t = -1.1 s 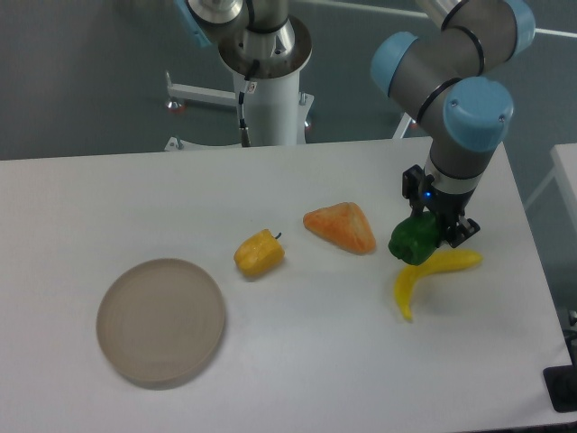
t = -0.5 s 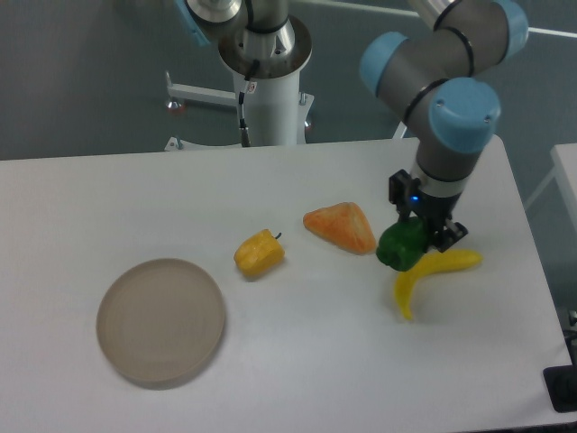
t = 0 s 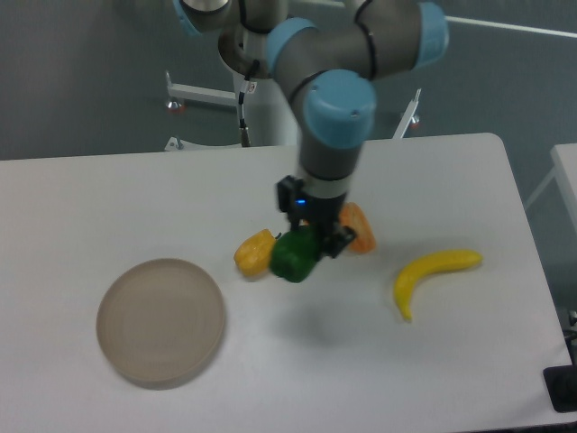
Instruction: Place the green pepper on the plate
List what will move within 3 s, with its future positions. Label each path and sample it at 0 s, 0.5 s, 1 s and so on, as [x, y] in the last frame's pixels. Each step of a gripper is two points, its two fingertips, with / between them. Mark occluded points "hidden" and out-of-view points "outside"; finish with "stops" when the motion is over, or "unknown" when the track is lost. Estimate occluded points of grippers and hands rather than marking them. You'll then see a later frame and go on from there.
green pepper: [296, 254] [175, 269] [154, 294] [165, 307] [170, 309] stops
gripper: [320, 245]/[314, 240] [187, 262]/[181, 257] [165, 282]/[156, 274] [185, 309]/[152, 277] [202, 301]/[167, 269] [287, 278]/[248, 246] [376, 252]/[340, 216]

